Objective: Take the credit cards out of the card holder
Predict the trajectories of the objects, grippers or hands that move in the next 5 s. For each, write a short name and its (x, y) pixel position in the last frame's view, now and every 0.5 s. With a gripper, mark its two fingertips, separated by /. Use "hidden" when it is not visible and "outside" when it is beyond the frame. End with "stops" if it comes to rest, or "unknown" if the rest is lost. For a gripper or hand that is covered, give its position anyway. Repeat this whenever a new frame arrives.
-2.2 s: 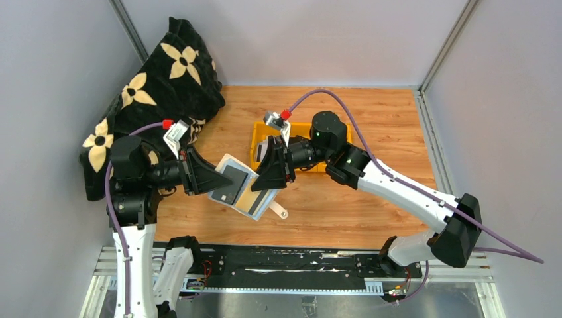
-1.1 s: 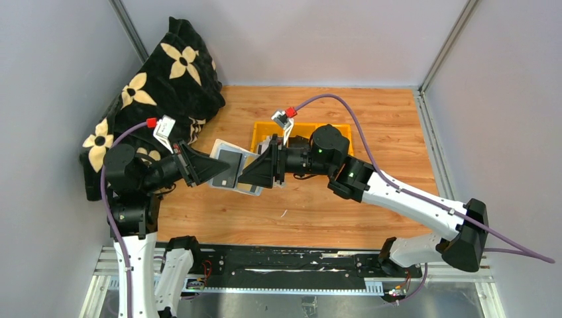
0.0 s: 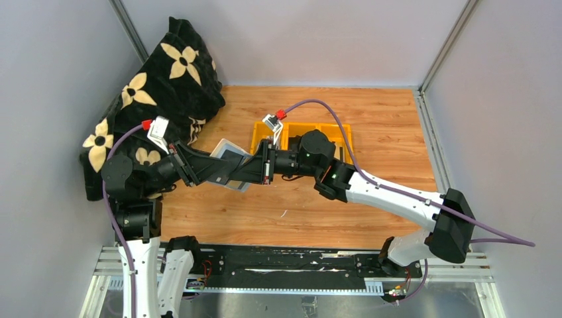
robot's right gripper: (230, 175)/(230, 175) (234, 175)/(235, 173) (232, 171)/(232, 171) (239, 173)/(239, 173) (243, 172)/(243, 171) (236, 168)/(236, 166) (234, 167)/(234, 167) (240, 169)/(240, 169) (242, 171)/(242, 171) (245, 172)/(245, 172) (240, 171)/(240, 170)

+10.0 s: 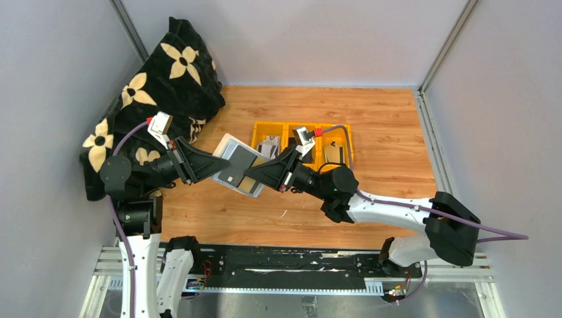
beige card holder with clear sleeves: (241, 165) (241, 164) (241, 162) (241, 161) (241, 161) (240, 160) (239, 158) (239, 157) (239, 156) (239, 154) (240, 149)
black credit card: (237, 166) (240, 166) (242, 167) (242, 167) (250, 169) (269, 162) (291, 152) (302, 142) (301, 146) stops
gold credit card with dark stripe: (256, 175) (255, 174) (255, 173) (254, 171) (252, 170) (251, 169) (249, 167) (249, 166) (250, 164) (251, 163) (252, 157)
robot's left gripper: (229, 161)/(229, 161) (229, 160)/(229, 161) (228, 157)/(228, 157) (228, 156)/(228, 157) (228, 156)/(228, 157) (227, 156)/(228, 157) (225, 156)/(226, 157) (225, 155)/(226, 156) (224, 153)/(225, 154) (223, 152)/(224, 153) (223, 146)/(223, 147)
robot's right gripper: (245, 171)/(245, 171) (246, 172)/(246, 172) (251, 176)/(251, 176) (245, 174)/(244, 173) (246, 172)/(246, 172) (256, 174)/(256, 174) (292, 160)/(292, 160) (306, 149)/(306, 149) (298, 148)/(299, 148) (293, 136)/(309, 136) (283, 163)/(286, 154)

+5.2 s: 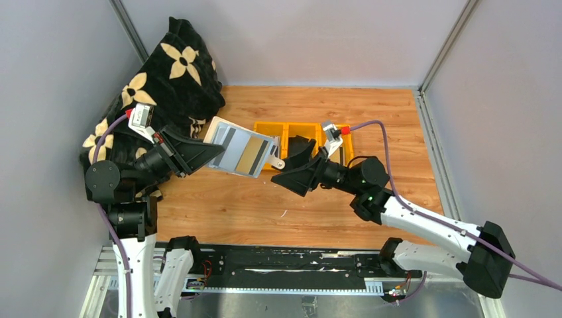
beige card holder with clear sleeves: (241, 148) (240, 147) (241, 147) (240, 156) (238, 196) (229, 200) (226, 192) (222, 185) (229, 180) (236, 177) (246, 192)
gold credit card with dark stripe: (252, 156) (252, 156) (254, 153) (253, 157) (243, 192) (236, 195) (233, 185) (230, 176) (232, 173) (234, 169) (241, 187)
robot's left gripper: (222, 145)/(222, 146) (222, 144)/(222, 145) (221, 145)/(221, 146) (209, 147)/(222, 164) (219, 163)/(229, 183) (229, 183)/(232, 196) (232, 192)/(232, 192) (229, 179)/(229, 179) (229, 171)/(229, 171) (227, 167)/(233, 181) (233, 180)/(234, 189)
robot's right gripper: (272, 176)/(272, 165) (247, 185)/(245, 174) (252, 166)/(252, 166) (259, 166)/(259, 166) (254, 200)/(254, 200) (247, 202)/(247, 202) (241, 200)/(241, 194) (246, 188)/(246, 175) (237, 169)/(237, 167) (242, 165)/(242, 165) (243, 187)/(243, 187)

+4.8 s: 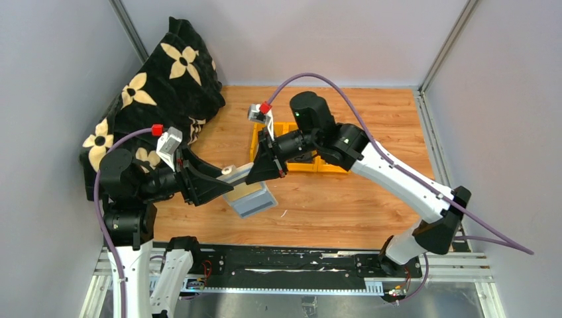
beige card holder with clear sleeves: (247, 191) (245, 194) (247, 186) (243, 178) (244, 177) (246, 176) (250, 181) (250, 185) (247, 184) (244, 182) (240, 169)
gold credit card with dark stripe: (242, 186) (239, 190) (235, 178) (235, 172) (234, 171) (233, 170) (237, 179) (236, 185) (234, 186) (233, 185) (232, 170)
robot's left gripper: (231, 176)/(233, 186) (233, 183)/(234, 188) (231, 176)/(231, 176) (229, 169)/(229, 169) (229, 168)/(229, 168) (230, 169)/(232, 173) (233, 177)/(235, 182) (232, 176)/(235, 182) (235, 188)/(235, 189) (234, 184)/(234, 184) (233, 168)/(233, 168)
robot's right gripper: (246, 181)/(246, 181) (240, 185)/(240, 185) (248, 199)/(247, 193) (244, 183)/(243, 179) (239, 170)/(239, 169) (238, 170)/(238, 169) (244, 177)/(245, 176) (247, 184)/(247, 182) (240, 188)/(240, 186) (261, 160)/(264, 154) (252, 171)/(253, 167)

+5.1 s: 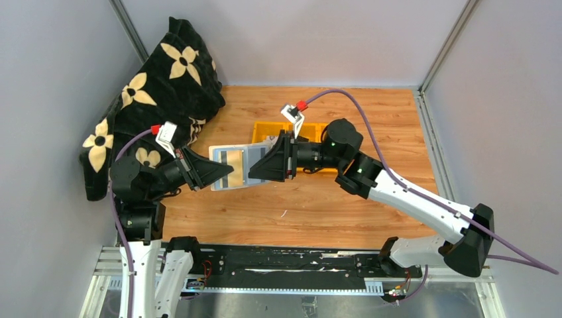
beige card holder with clear sleeves: (240, 167) (239, 167) (239, 169) (237, 172) (234, 173) (233, 172) (233, 173) (233, 173) (233, 173) (232, 175) (231, 177)
gold credit card with dark stripe: (232, 169) (232, 170) (232, 171) (238, 176) (255, 170) (293, 155) (326, 151) (337, 152) (335, 155) hidden hidden
robot's left gripper: (233, 167)/(233, 167) (233, 169)/(233, 169) (233, 171)/(233, 171) (232, 173)/(233, 173) (232, 173)/(232, 173) (230, 172)/(230, 173) (230, 173)/(230, 174) (230, 174)/(230, 174) (229, 173)/(230, 174) (228, 176)/(228, 177) (227, 179)/(227, 179)
robot's right gripper: (249, 174)/(249, 170) (243, 174)/(245, 171) (236, 170)/(237, 169) (241, 174)/(241, 174) (252, 174)/(252, 174) (311, 143)/(311, 143) (344, 146)/(344, 146) (336, 149)/(336, 149) (326, 127)/(340, 128) (268, 165)/(271, 154) (256, 175)/(253, 167)

